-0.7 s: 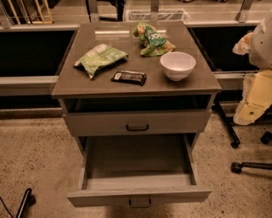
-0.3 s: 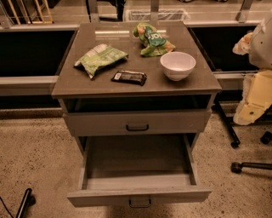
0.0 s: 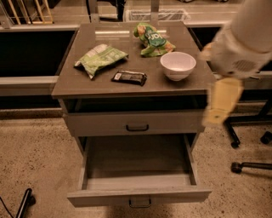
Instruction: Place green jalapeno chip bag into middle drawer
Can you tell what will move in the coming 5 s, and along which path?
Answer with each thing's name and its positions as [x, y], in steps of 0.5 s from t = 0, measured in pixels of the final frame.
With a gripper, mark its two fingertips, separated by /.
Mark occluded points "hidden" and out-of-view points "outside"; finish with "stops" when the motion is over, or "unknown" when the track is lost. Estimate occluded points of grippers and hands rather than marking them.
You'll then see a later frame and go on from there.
robot gripper with yellow fingers: [210, 124]/[202, 56] [196, 133]/[184, 65] [185, 128]/[171, 61] [170, 113]/[155, 52] [144, 96]/[127, 46] [119, 78]/[100, 39] [104, 74]/[86, 43] [98, 77]/[83, 51] [101, 78]/[87, 56] [99, 73]/[93, 63] [96, 67]/[93, 62]

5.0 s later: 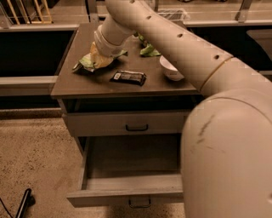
green jalapeno chip bag: [99, 60] [99, 66] [106, 80] [116, 101] [124, 127] [135, 133] [136, 135] [139, 138] [146, 146] [150, 150] [152, 154]
robot gripper with yellow fingers: [96, 67]/[93, 62] [97, 57]/[93, 51] [102, 66]/[98, 60] [109, 88]/[106, 82] [117, 116]/[114, 112] [129, 122]/[126, 118] [131, 125]/[129, 121] [135, 130]/[133, 125] [145, 140]/[143, 135] [150, 144]/[147, 139] [153, 148]/[150, 143]

